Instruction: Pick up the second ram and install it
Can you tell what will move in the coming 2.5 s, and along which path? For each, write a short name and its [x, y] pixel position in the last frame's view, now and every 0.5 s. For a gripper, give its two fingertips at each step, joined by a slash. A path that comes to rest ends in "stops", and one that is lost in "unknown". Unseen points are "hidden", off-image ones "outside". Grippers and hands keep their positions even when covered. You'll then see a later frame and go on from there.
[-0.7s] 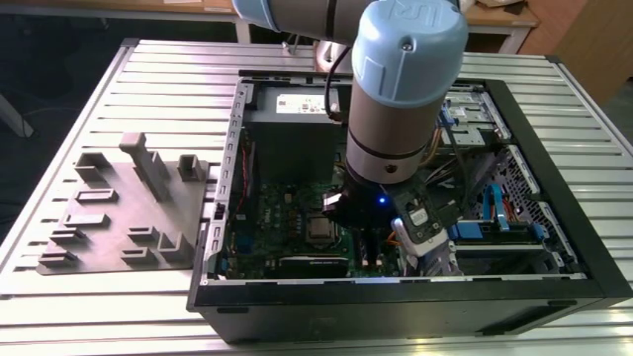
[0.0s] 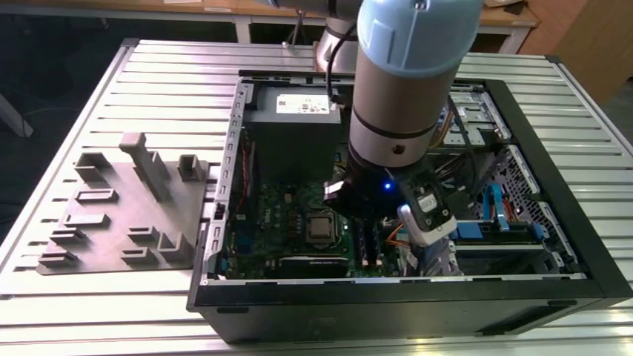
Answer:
gripper: [372, 232]/[372, 232] [373, 229]/[373, 229] [372, 228]/[372, 228] [371, 219]/[371, 219] [370, 212]/[370, 212] [370, 211]/[370, 211]

